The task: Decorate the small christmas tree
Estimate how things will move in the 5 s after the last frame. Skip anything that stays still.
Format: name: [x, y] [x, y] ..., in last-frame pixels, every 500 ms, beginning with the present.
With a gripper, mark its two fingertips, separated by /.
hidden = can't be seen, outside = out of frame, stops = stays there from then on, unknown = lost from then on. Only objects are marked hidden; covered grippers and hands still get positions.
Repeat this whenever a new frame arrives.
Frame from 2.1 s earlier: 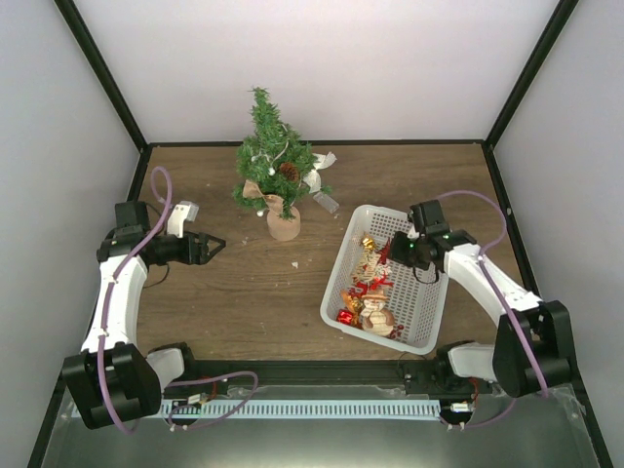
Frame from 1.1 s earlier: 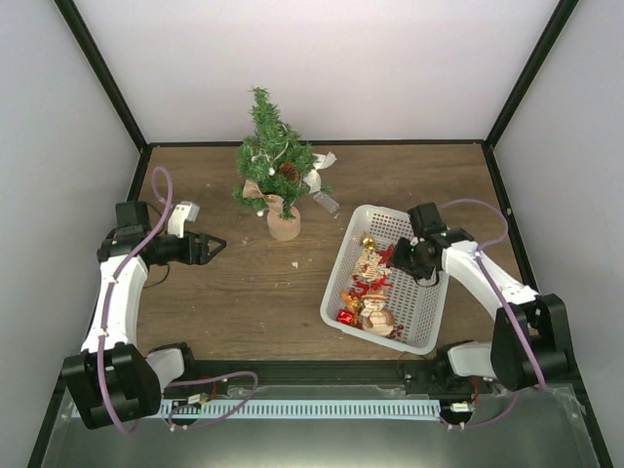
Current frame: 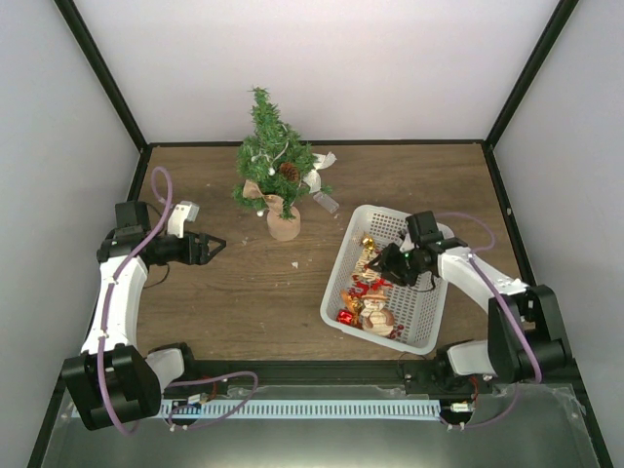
gold Merry Christmas sign ornament: [366, 262] [365, 261] [364, 260] [364, 260] [364, 258] [365, 256] [367, 255] [360, 256] [337, 268] [310, 278] [302, 280]
robot's left gripper: [206, 239]/[225, 243] [206, 239]/[225, 243] [206, 240]/[225, 243] [206, 240]/[225, 243] [206, 240]/[225, 243] [206, 239]/[225, 243] [222, 238]/[234, 245] [267, 249]/[269, 253] [272, 248]/[271, 249] stops
robot's right gripper: [370, 267]/[381, 275] [369, 266]/[377, 272] [368, 267]/[375, 272] [370, 263]/[372, 265] [365, 266]/[365, 267] [367, 257]/[368, 258] [372, 254]/[373, 255] [363, 258]/[363, 258] [339, 273]/[339, 273] [312, 279]/[312, 279] [303, 281]/[303, 281]

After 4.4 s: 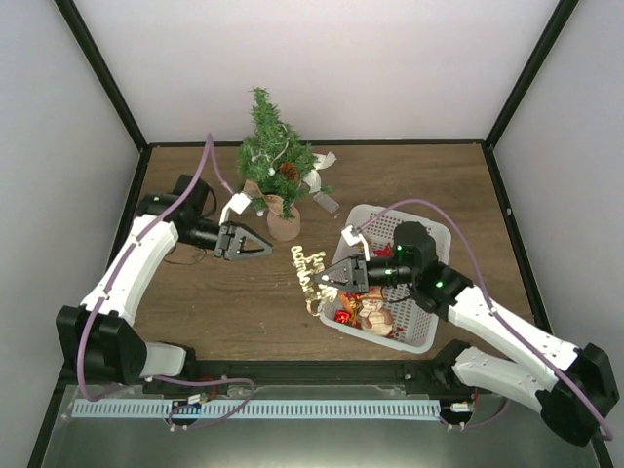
gold Merry Christmas sign ornament: [312, 278] [304, 279] [295, 281] [292, 278] [290, 279] [273, 267] [252, 251] [232, 236] [217, 227] [213, 224] [212, 224]
robot's left gripper: [272, 248]/[271, 251] [272, 249]/[271, 251] [274, 250]/[273, 252] [278, 255]/[276, 257] [278, 258]/[278, 258] [274, 261]/[274, 261] [247, 249]/[247, 249] [205, 224]/[205, 224] [187, 220]/[187, 220] stops
robot's right gripper: [316, 278]/[317, 278] [304, 281]/[304, 281] [299, 280]/[299, 280] [294, 276]/[294, 276] [292, 278]/[293, 278] [288, 271]/[292, 269] [296, 216]/[309, 211] [263, 144]/[285, 139] [249, 129]/[274, 123] [256, 120]/[258, 119] [263, 129]/[264, 129]

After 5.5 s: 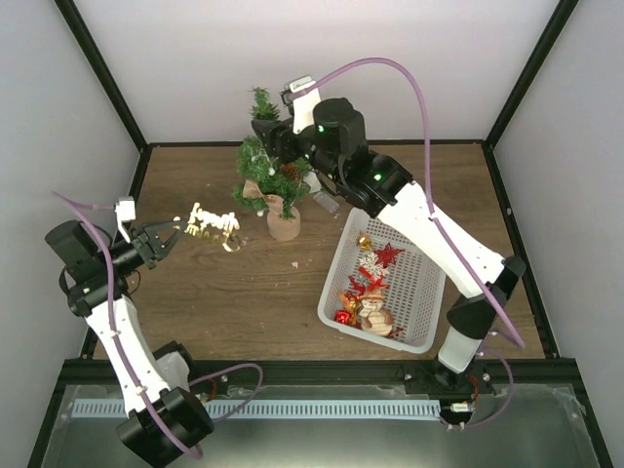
gold Merry Christmas sign ornament: [212, 224] [212, 224] [212, 224] [212, 224] [212, 224] [212, 225] [212, 226] [212, 226] [214, 225] [224, 217] [247, 202]
small Christmas tree with burlap base: [277, 170] [277, 170] [275, 170] [277, 169] [275, 184] [278, 206] [281, 209] stops
robot's left gripper: [186, 223]/[186, 223] [186, 223]/[186, 223] [186, 223]/[186, 223] [186, 223]/[186, 223] [186, 223]/[186, 223] [187, 224]/[187, 224] [187, 225]/[187, 225] [187, 225]/[187, 225] [187, 225]/[187, 225] [202, 214]/[202, 214] [226, 187]/[226, 187]
robot's right gripper: [258, 121]/[290, 107] [246, 122]/[280, 106] [253, 118]/[263, 114] [264, 115]/[266, 114] [263, 137]/[264, 135] [270, 164]/[270, 162] [274, 176]/[273, 172] [280, 192]/[277, 161] [285, 192]/[289, 140] [305, 176]/[327, 126] [309, 184]/[330, 142]

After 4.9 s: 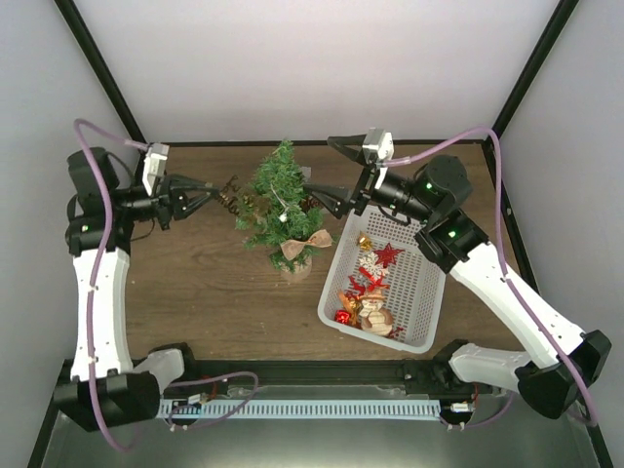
gold Merry Christmas sign ornament: [242, 203] [266, 198] [269, 199] [271, 199] [271, 200] [269, 200] [267, 198] stops
robot's left gripper: [218, 190]/[218, 190] [242, 184]/[242, 184] [244, 190]/[244, 190] [248, 183]/[248, 183] [248, 185]/[248, 185] [245, 187]/[245, 189] [245, 187]/[244, 192] [245, 181]/[242, 196] [221, 176]/[221, 191] [239, 194]/[239, 194] [266, 198]/[266, 198]
robot's right gripper: [309, 182]/[330, 139] [310, 188]/[331, 149] [309, 196]/[330, 159] [307, 199]/[326, 163] [298, 208]/[314, 172] [288, 217]/[304, 184] [288, 216]/[304, 183] [288, 216]/[304, 182] [290, 211]/[309, 177] [291, 210]/[311, 177] [295, 212]/[315, 179]

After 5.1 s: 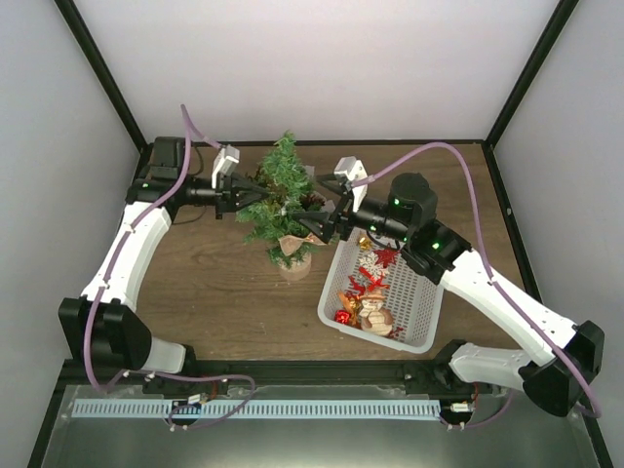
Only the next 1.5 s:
robot's left gripper: [267, 194]/[267, 194] [267, 194]/[267, 194] [250, 196]/[253, 213] [214, 223]/[235, 257]
robot's right gripper: [295, 213]/[316, 180] [296, 214]/[317, 181] [305, 212]/[331, 178] [347, 219]/[383, 201]

